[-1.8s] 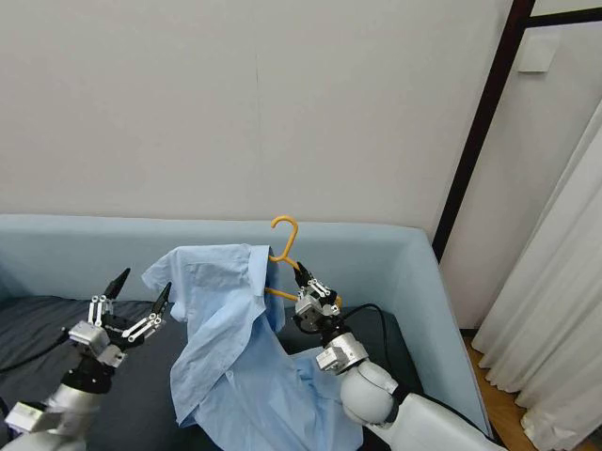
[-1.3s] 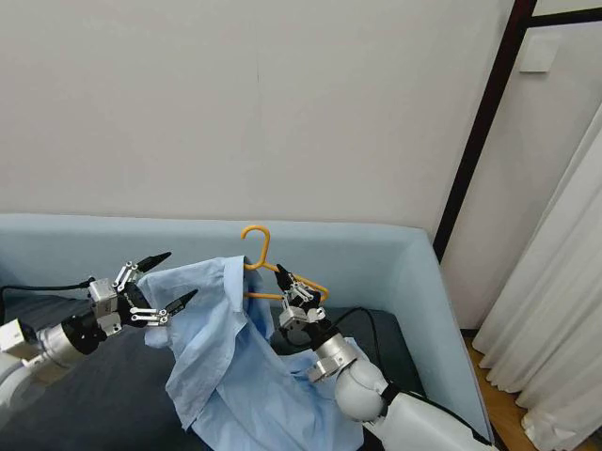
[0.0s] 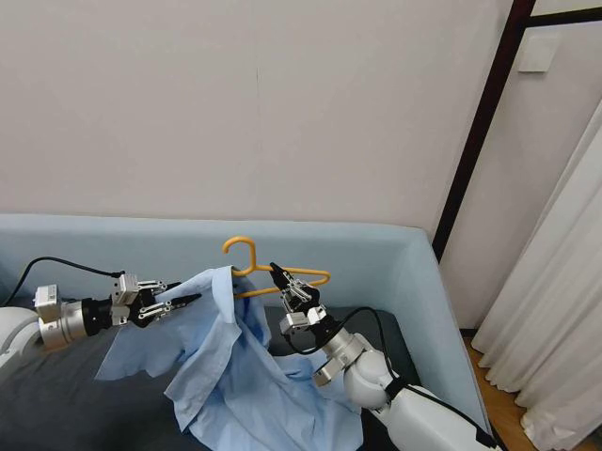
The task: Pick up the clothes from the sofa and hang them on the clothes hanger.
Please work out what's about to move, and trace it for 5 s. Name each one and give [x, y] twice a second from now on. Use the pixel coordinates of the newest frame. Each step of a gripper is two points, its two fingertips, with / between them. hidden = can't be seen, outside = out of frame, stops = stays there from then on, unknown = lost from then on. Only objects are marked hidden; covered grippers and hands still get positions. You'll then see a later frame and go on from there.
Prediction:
light blue shirt: [237, 366] [239, 366] [235, 372] [231, 377] [229, 377] [229, 376] [231, 370] [241, 350] [247, 335] [250, 324] [237, 318]
orange plastic hanger: [250, 276] [244, 273] [235, 282] [227, 290] [223, 289] [222, 287] [224, 287] [240, 287] [234, 305] [223, 302] [214, 248]
robot's left gripper: [194, 286]/[196, 295] [194, 292]/[195, 294] [187, 296]/[188, 298] [174, 313]/[175, 316] [176, 308]/[177, 310] [175, 305]/[176, 307] [176, 305]/[177, 308] [191, 307]/[192, 310] [186, 319]/[187, 322] [175, 318]/[176, 321] [174, 263]/[176, 264]
robot's right gripper: [274, 267]/[273, 268] [273, 268]/[269, 274] [267, 313]/[252, 339] [301, 331]/[286, 357] [294, 351]/[285, 372] [298, 359]/[295, 366] [304, 333]/[304, 333] [341, 265]/[341, 265] [337, 226]/[336, 226] [328, 199]/[328, 199] [302, 308]/[302, 308]

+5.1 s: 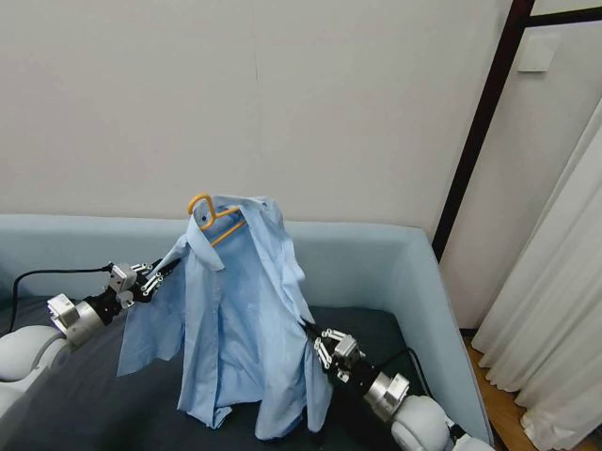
light blue shirt: [233, 318] [220, 293] [231, 312] [241, 312] [241, 313] [241, 313] [243, 310] [245, 306] [248, 307] [252, 318] [257, 333]
orange plastic hanger: [213, 235] [213, 222] [232, 251] [242, 254] [243, 255] [245, 254] [246, 249] [248, 243] [249, 243] [256, 256] [267, 278]
robot's left gripper: [174, 257]/[176, 259] [169, 240]/[171, 242] [191, 271]/[193, 273] [200, 278]/[202, 280] [198, 277]/[200, 280] [206, 279]/[208, 281] [209, 264]/[211, 266] [210, 264]/[212, 266] [214, 273]/[216, 275] [205, 272]/[206, 275] [204, 294]/[203, 297]
robot's right gripper: [303, 321]/[302, 323] [303, 294]/[288, 311] [316, 255]/[284, 270] [301, 255]/[286, 260] [298, 252]/[298, 252] [296, 214]/[296, 214] [305, 262]/[304, 262] [261, 278]/[251, 298] [298, 263]/[276, 297] [309, 280]/[300, 334] [354, 253]/[343, 297]

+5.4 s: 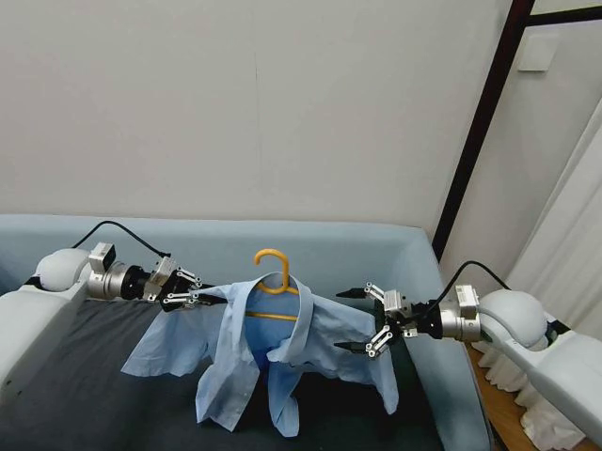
light blue shirt: [262, 346] [263, 350] [262, 351] [277, 333] [304, 295] [331, 257] [365, 225] [450, 179] [467, 188] [483, 197] [479, 192]
orange plastic hanger: [276, 295] [278, 301] [276, 306] [280, 276] [304, 210] [327, 144] [365, 120] [515, 58] [530, 74] [546, 90] [529, 81]
robot's left gripper: [226, 296]/[225, 299] [227, 301]/[227, 304] [224, 307]/[223, 310] [208, 275]/[208, 290] [182, 248]/[194, 275] [198, 300]/[212, 333] [194, 303]/[209, 338] [198, 302]/[213, 336] [194, 305]/[208, 338] [195, 309]/[210, 342] [185, 311]/[200, 344]
robot's right gripper: [339, 299]/[337, 342] [334, 311]/[334, 333] [333, 320]/[333, 323] [344, 282]/[343, 285] [352, 221]/[350, 223] [377, 169]/[375, 170] [419, 142]/[415, 143] [534, 105]/[529, 105] [566, 135]/[561, 135] [553, 138]/[549, 139] [522, 118]/[518, 118]

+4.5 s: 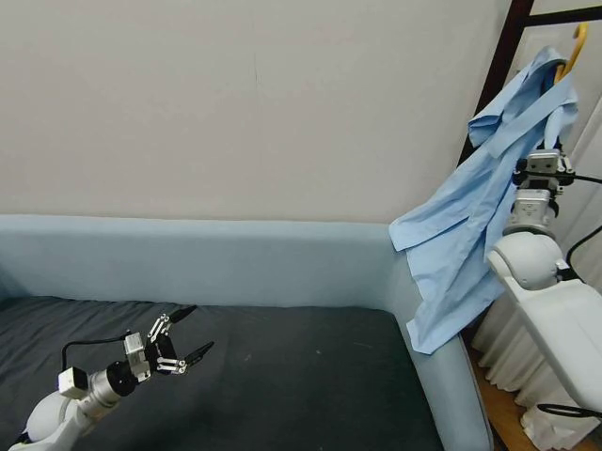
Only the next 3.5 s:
light blue shirt: [483, 197] [479, 192] [482, 186] [490, 180] [488, 181] [484, 185] [476, 185] [476, 182]
orange plastic hanger: [546, 90] [529, 81] [527, 71] [534, 60] [530, 63] [526, 68] stops
robot's left gripper: [195, 309]/[210, 342] [185, 311]/[200, 344] [186, 308]/[202, 341] [184, 307]/[200, 340] [179, 308]/[194, 342] [180, 313]/[196, 347] [150, 298]/[176, 324] [145, 320]/[186, 312]
robot's right gripper: [553, 138]/[549, 139] [522, 118]/[518, 118] [537, 104]/[533, 105] [546, 81]/[541, 82] [537, 99]/[533, 99] [523, 85]/[505, 87] [528, 82]/[478, 89] [412, 232]/[376, 237]

